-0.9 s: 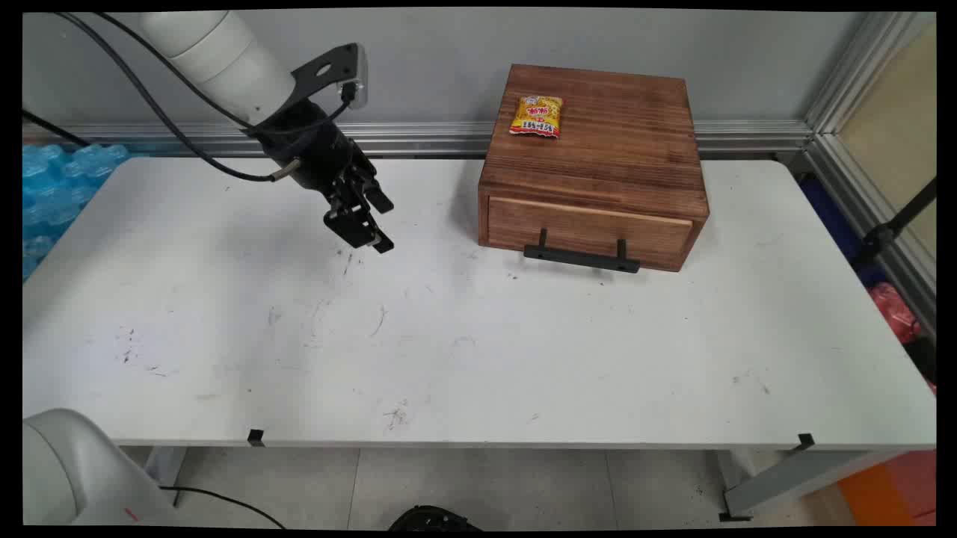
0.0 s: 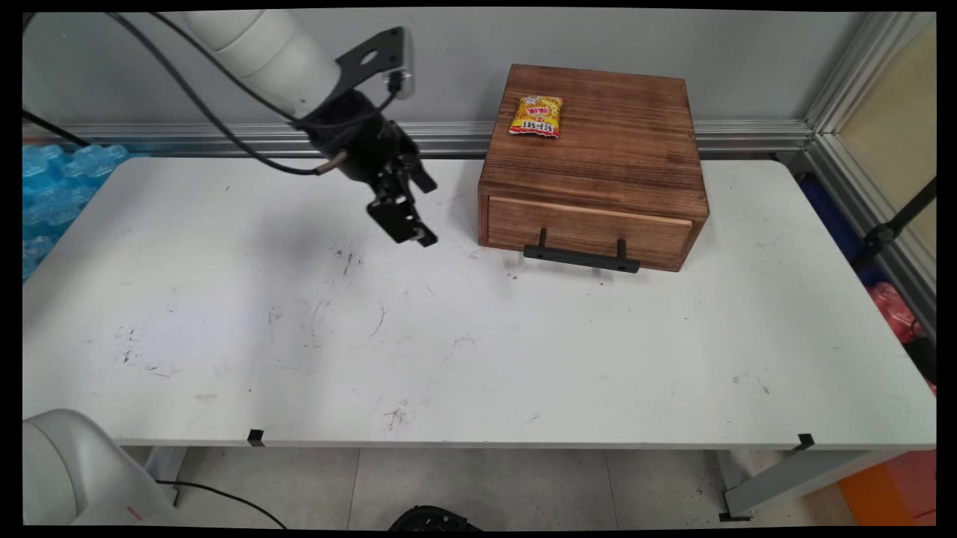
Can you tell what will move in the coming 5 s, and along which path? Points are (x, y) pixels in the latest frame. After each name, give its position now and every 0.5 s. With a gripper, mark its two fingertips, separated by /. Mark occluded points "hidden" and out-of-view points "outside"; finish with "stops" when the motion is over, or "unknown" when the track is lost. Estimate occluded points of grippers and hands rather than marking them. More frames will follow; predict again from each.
wooden drawer with black handle: (592, 170) (592, 170) (592, 170) (592, 170) (592, 170) (592, 170) (592, 171) (592, 180) (591, 192) (590, 206) (589, 222)
black robot gripper: (429, 241)/(431, 187) (470, 248)/(473, 192) (510, 256)/(515, 198) (544, 271)/(545, 214) (559, 290)/(562, 233) (565, 301)/(568, 246) (567, 310)/(570, 254) (565, 323)/(568, 266) (561, 341)/(565, 282) (558, 363)/(563, 301) (555, 388)/(561, 322)

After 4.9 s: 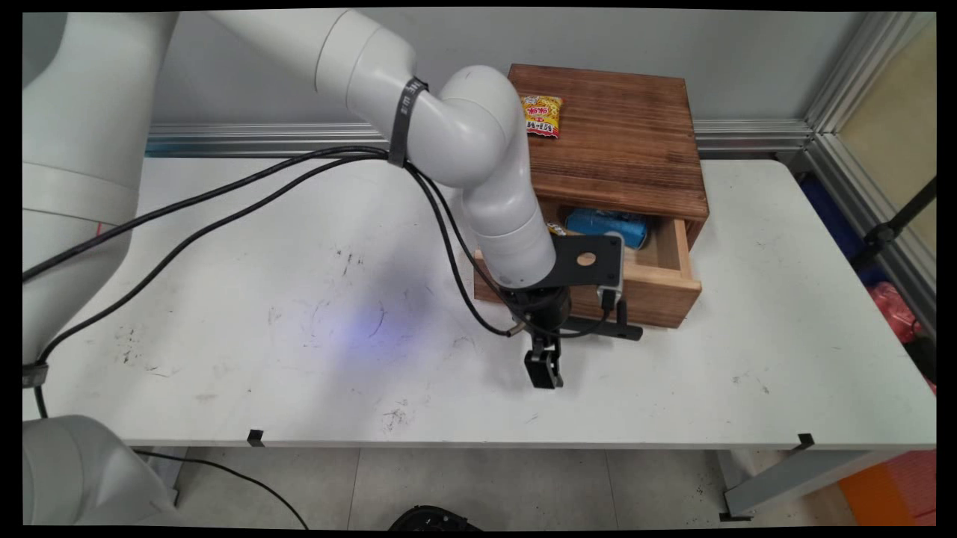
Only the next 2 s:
wooden drawer with black handle: (589, 220) (587, 238) (585, 256) (584, 273) (583, 288)
blue snack pack: (606, 226) (607, 239) (607, 254) (607, 269) (607, 282)
orange snack packet: (553, 239) (551, 258) (549, 276) (547, 294) (546, 309)
black robot gripper: (555, 384)/(561, 318) (554, 411)/(560, 343) (553, 438)/(559, 367) (553, 464)/(559, 392) (553, 487)/(559, 412)

